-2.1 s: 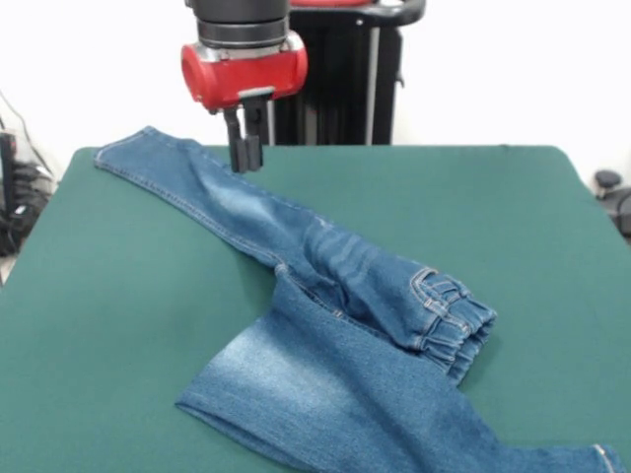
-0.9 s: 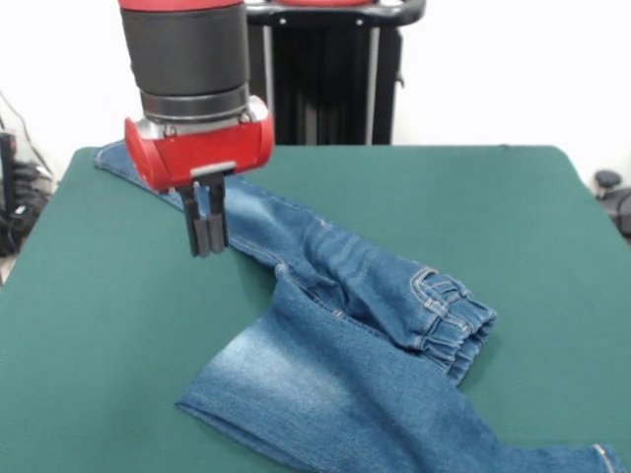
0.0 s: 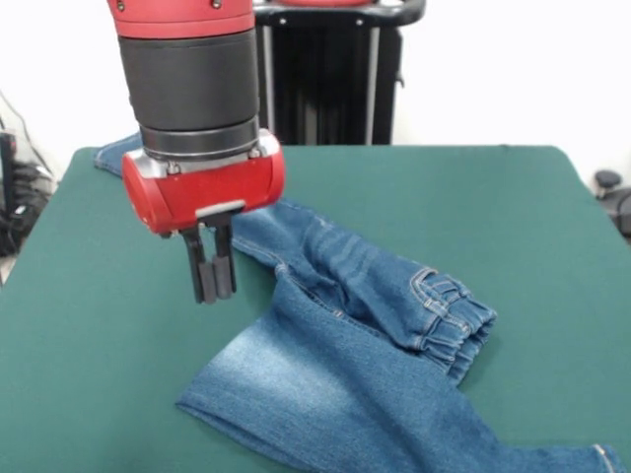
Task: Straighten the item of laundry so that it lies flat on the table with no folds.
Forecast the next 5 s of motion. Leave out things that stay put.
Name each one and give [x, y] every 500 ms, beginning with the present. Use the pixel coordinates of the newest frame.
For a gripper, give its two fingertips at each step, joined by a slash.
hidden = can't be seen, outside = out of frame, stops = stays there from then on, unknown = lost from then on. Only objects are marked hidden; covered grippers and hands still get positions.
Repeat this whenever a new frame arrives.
gripper: [220, 295]/[220, 295] [262, 318]/[262, 318] [335, 356]/[335, 356] [435, 394]/[435, 394] [516, 393]/[475, 421] [504, 368]/[466, 395] [484, 369]/[448, 396] [448, 382]/[414, 407] [446, 389]/[413, 414] [445, 385]/[412, 410] [438, 392]/[405, 418]

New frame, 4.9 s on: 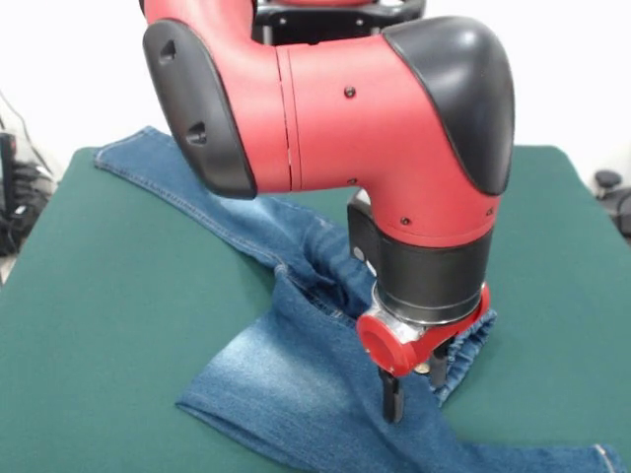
blue denim jeans: [344, 329] [344, 329] [344, 328] [334, 327] [306, 326] [284, 323] [276, 319] [269, 313] [260, 309] [260, 306] [264, 300]
gripper: [439, 390]/[406, 416] [421, 410]/[421, 410] [424, 390]/[424, 390] [386, 378]/[386, 378] [263, 358]/[263, 358] [185, 334]/[185, 334] [174, 283]/[174, 283] [150, 258]/[150, 258] [108, 252]/[108, 252] [117, 241]/[117, 241] [132, 220]/[132, 220]

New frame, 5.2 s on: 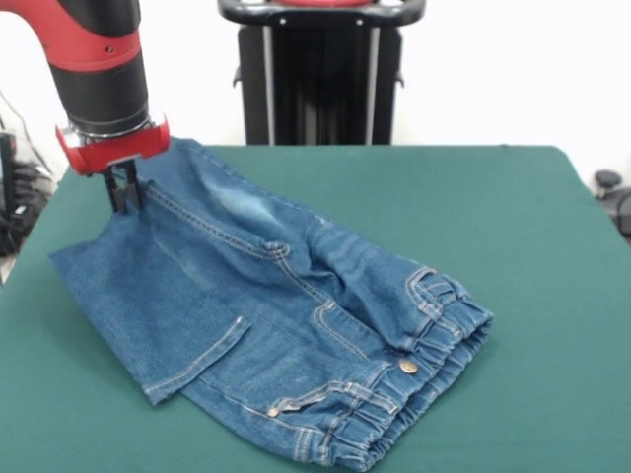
gripper: [134, 209]/[134, 209] [144, 193]/[108, 204] [101, 201]/[63, 209] [106, 224]/[64, 234] [142, 255]/[97, 269] [193, 291]/[153, 309] [228, 305]/[193, 324] [249, 311]/[216, 332] [253, 314]/[221, 334] [237, 321]/[226, 329] [231, 324]/[231, 324]

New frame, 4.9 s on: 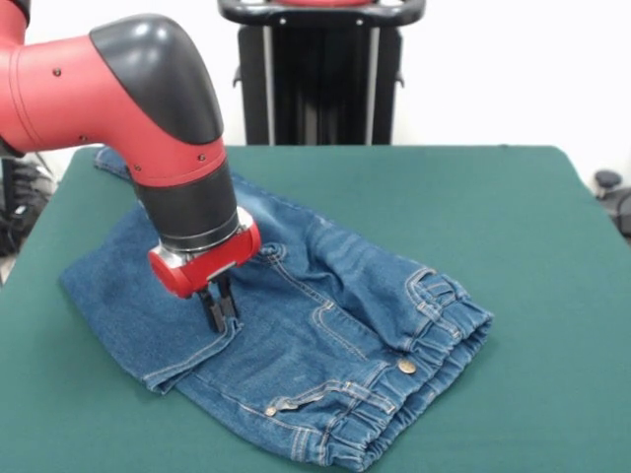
blue denim jeans: [268, 299] [268, 298] [266, 296] [261, 294] [259, 292] [256, 291] [254, 290] stops
gripper: [231, 324]/[231, 324] [222, 318]/[222, 318] [130, 271]/[130, 271] [34, 226]/[34, 226] [19, 204]/[19, 204] [15, 177]/[15, 177] [24, 168]/[24, 168] [28, 157]/[28, 157] [24, 129]/[24, 129] [25, 124]/[9, 127] [33, 119]/outside

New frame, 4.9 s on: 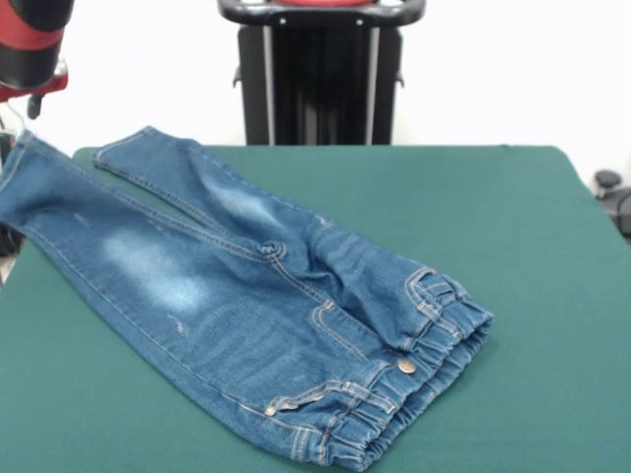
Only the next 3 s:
gripper: [32, 119]/outside [39, 121]/[5, 127] [56, 124]/[21, 131] [92, 173]/[56, 181] [120, 203]/[83, 212] [154, 205]/[118, 215] [159, 198]/[122, 208]

